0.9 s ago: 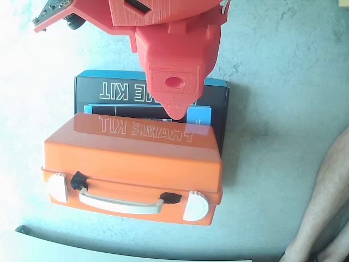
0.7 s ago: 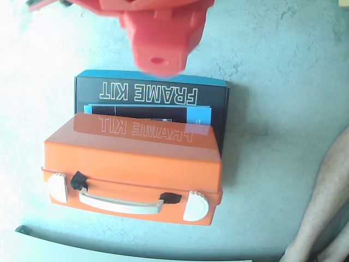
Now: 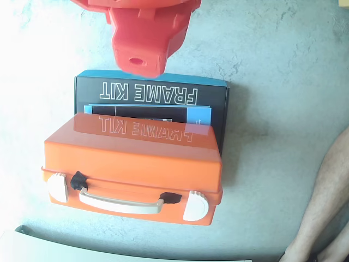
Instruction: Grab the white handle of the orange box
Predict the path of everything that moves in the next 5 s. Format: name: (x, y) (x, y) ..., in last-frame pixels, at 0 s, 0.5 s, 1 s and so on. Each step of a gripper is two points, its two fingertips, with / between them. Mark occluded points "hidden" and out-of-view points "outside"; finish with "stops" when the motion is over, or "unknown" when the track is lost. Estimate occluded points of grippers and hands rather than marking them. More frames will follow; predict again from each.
orange box with white handle: (133, 168) (133, 168) (133, 168) (133, 168) (133, 168) (133, 168) (133, 168) (133, 168) (133, 169) (130, 173) (155, 141)
red robot gripper: (143, 74)/(147, 67) (123, 118)/(129, 106) (112, 147)/(118, 129) (117, 155)/(124, 129) (129, 170)/(136, 138) (136, 190)/(142, 155) (135, 206)/(141, 171) (135, 222)/(140, 187) (135, 233)/(140, 197) (129, 231)/(133, 207) (131, 184)/(135, 174)

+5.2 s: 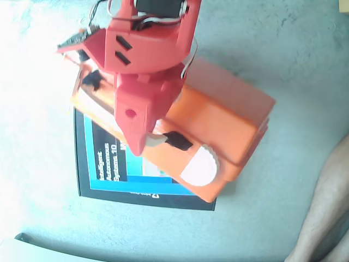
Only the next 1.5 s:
orange box with white handle: (172, 119) (166, 136) (162, 163) (160, 134)
red robot gripper: (136, 156)/(139, 149) (116, 198)/(122, 196) (89, 261)/(102, 261) (88, 261)/(103, 261)

